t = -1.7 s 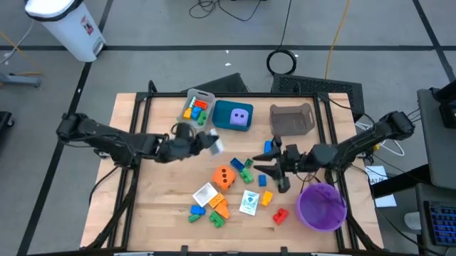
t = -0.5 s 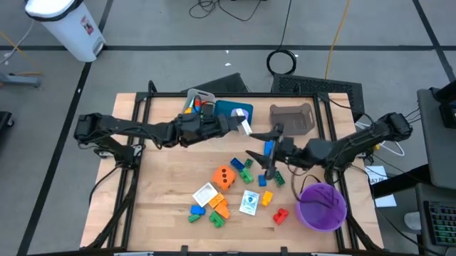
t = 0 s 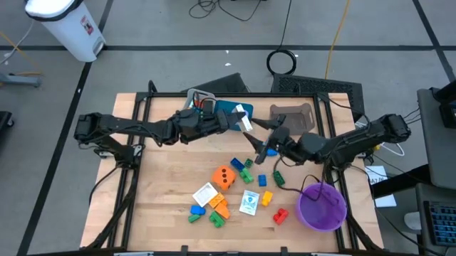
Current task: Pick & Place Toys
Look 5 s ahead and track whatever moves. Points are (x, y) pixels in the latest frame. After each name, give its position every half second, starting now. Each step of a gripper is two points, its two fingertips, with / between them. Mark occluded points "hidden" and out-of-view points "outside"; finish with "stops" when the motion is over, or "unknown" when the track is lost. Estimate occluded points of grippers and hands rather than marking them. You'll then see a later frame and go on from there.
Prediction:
white card box: (243, 118) (243, 117) (243, 116) (244, 114) (248, 110) (256, 103) (264, 97) (278, 95) (288, 100) (287, 109) (283, 114)
robot's left gripper: (242, 117)/(245, 113) (242, 116)/(245, 113) (242, 116)/(245, 112) (243, 111)/(245, 109) (244, 112)/(246, 110) (245, 114)/(247, 113) (246, 116)/(247, 117) (248, 122)/(246, 123) (241, 113)/(236, 116) (224, 99)/(216, 106) (210, 102)/(200, 111)
robot's right gripper: (243, 132)/(251, 120) (241, 129)/(247, 120) (243, 126)/(246, 121) (246, 121)/(249, 117) (249, 119)/(252, 115) (250, 117)/(253, 113) (262, 106)/(264, 103) (284, 99)/(287, 97) (289, 107)/(291, 105) (289, 107)/(292, 106) (284, 113)/(287, 112)

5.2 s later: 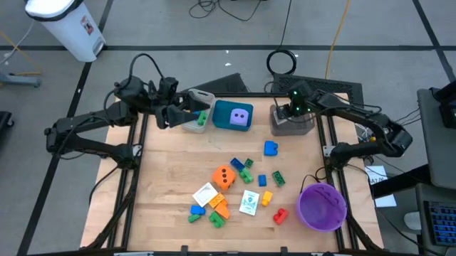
robot's left gripper: (210, 107)/(198, 116) (209, 104)/(198, 113) (208, 91)/(200, 101) (208, 91)/(200, 101) (208, 91)/(200, 101) (211, 106)/(206, 117) (213, 128)/(203, 141) (213, 130)/(205, 144) (214, 116)/(208, 130) (213, 110)/(208, 123) (213, 110)/(208, 123)
robot's right gripper: (282, 112)/(284, 111) (277, 112)/(280, 112) (280, 108)/(283, 108) (282, 111)/(287, 111) (287, 99)/(292, 99) (263, 102)/(265, 100) (258, 151)/(259, 145) (271, 154)/(273, 147) (260, 150)/(262, 139) (270, 155)/(270, 141) (269, 155)/(270, 140)

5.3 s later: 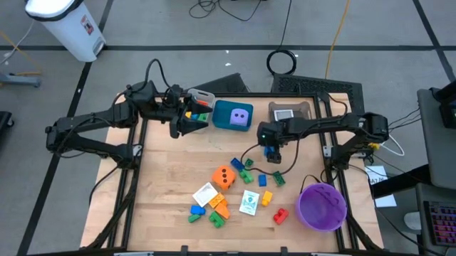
large blue toy block: (271, 148) (270, 148) (270, 148) (260, 138) (245, 121) (236, 118) (235, 126) (238, 130) stops
robot's left gripper: (213, 110)/(208, 124) (213, 110)/(208, 124) (213, 111)/(209, 124) (213, 111)/(209, 124) (211, 103)/(209, 113) (212, 103)/(211, 119) (227, 109)/(224, 132) (233, 119)/(229, 137) (238, 126)/(235, 140) (240, 133)/(238, 141) (240, 133)/(239, 138)
robot's right gripper: (268, 154)/(270, 139) (269, 156)/(270, 141) (269, 156)/(271, 142) (264, 153)/(266, 140) (237, 128)/(242, 115) (232, 123)/(236, 110) (236, 131)/(234, 121) (240, 131)/(234, 122) (241, 132)/(234, 124) stops

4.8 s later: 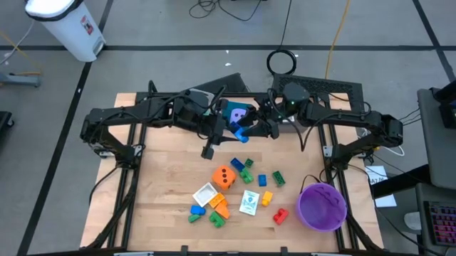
large blue toy block: (239, 132) (243, 124) (247, 113) (253, 93) (250, 102) (249, 104) (247, 103) (247, 103) (247, 102) (231, 99) (215, 96)
robot's left gripper: (240, 133)/(238, 138) (240, 134)/(240, 135) (238, 125)/(238, 126) (227, 106)/(227, 107) (236, 106)/(235, 119) (243, 107)/(242, 124) (245, 104)/(245, 117) (247, 108)/(247, 110) (246, 107)/(246, 107) (225, 85)/(225, 85) (196, 81)/(196, 81)
robot's right gripper: (242, 134)/(235, 127) (244, 130)/(236, 124) (253, 108)/(242, 103) (260, 92)/(248, 87) (255, 100)/(244, 95) (252, 103)/(242, 98) (250, 101)/(240, 96) (250, 101)/(241, 96) (257, 88)/(246, 84) (265, 79)/(252, 73) (259, 80)/(249, 76)

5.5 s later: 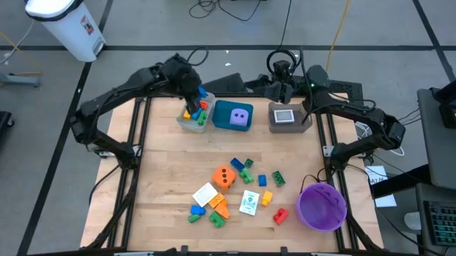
large blue toy block: (199, 93) (197, 101) (200, 101) (203, 103) (204, 103) (206, 102) stops
robot's left gripper: (201, 94)/(201, 95) (198, 100)/(199, 100) (203, 97)/(203, 97) (206, 101)/(206, 101) (205, 99)/(206, 99) (205, 95)/(209, 96) (195, 97)/(197, 100) (181, 118)/(180, 122) (183, 129)/(181, 133) (182, 131)/(181, 136) (183, 127)/(182, 132)
robot's right gripper: (254, 89)/(244, 84) (251, 95)/(242, 89) (249, 97)/(241, 92) (247, 99)/(240, 93) (246, 100)/(240, 94) (246, 100)/(240, 94) (242, 109)/(236, 104) (239, 156)/(242, 143) (246, 166)/(250, 151) stops

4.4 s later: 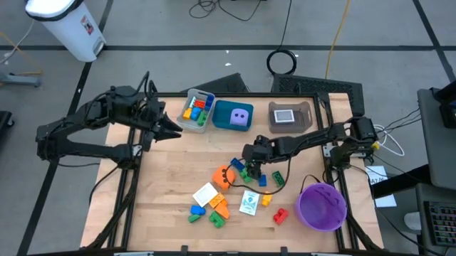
robot's left gripper: (183, 131)/(181, 136) (183, 127)/(182, 132) (183, 127)/(183, 132) (183, 127)/(183, 132) (183, 125)/(183, 130) (190, 120)/(190, 125) (219, 126)/(220, 130) (217, 109)/(222, 112) (229, 115)/(234, 118) (235, 120)/(240, 123) (236, 118)/(241, 121)
robot's right gripper: (247, 167)/(251, 152) (247, 166)/(252, 152) (247, 162)/(251, 151) (250, 160)/(253, 153) (242, 163)/(244, 158) (226, 151)/(228, 146) (227, 136)/(228, 130) (233, 128)/(235, 122) (235, 125)/(238, 119) stops

